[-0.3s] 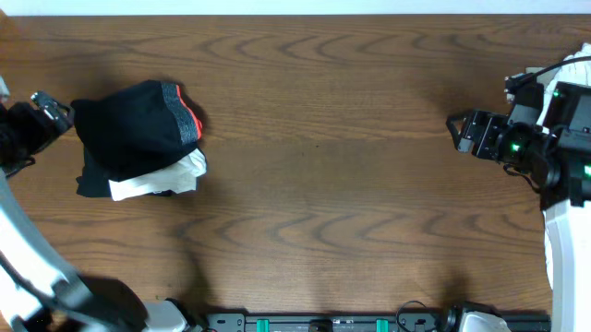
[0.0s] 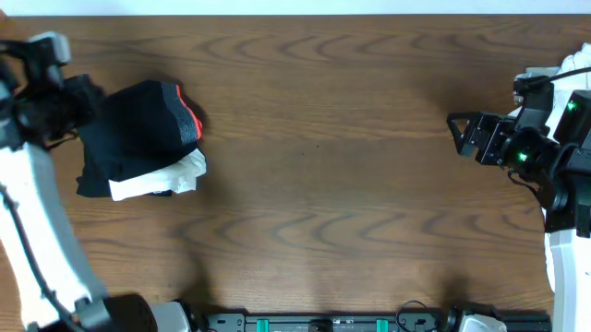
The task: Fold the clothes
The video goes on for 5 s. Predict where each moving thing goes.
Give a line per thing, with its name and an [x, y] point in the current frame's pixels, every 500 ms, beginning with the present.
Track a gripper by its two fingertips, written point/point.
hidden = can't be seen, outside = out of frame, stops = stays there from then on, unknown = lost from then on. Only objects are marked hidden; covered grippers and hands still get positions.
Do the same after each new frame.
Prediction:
robot's left gripper: [102, 94]/[103, 94] [127, 138]/[128, 137] [84, 132]/[90, 129] [108, 164]/[110, 163] [84, 126]/[107, 118] [81, 159]/[150, 154] [77, 167]/[149, 162] stops
robot's right gripper: [449, 116]/[486, 121] [449, 116]/[484, 123] [448, 116]/[483, 124] [449, 116]/[483, 123] [448, 81]/[485, 75] [405, 108]/[445, 94] [405, 131]/[456, 110] [464, 170]/[533, 160] [431, 195]/[485, 189] [418, 198]/[466, 193] [418, 198]/[466, 193]

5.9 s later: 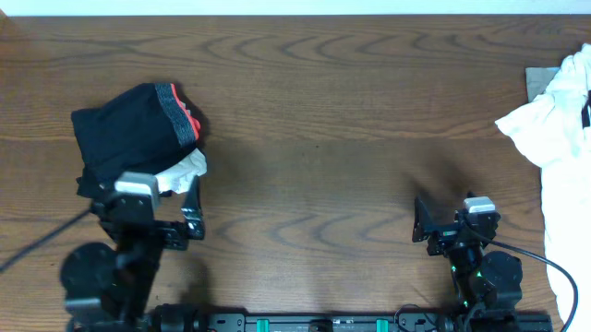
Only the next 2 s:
robot's left gripper: [138, 172]/[198, 179] [168, 195]/[220, 203] stops

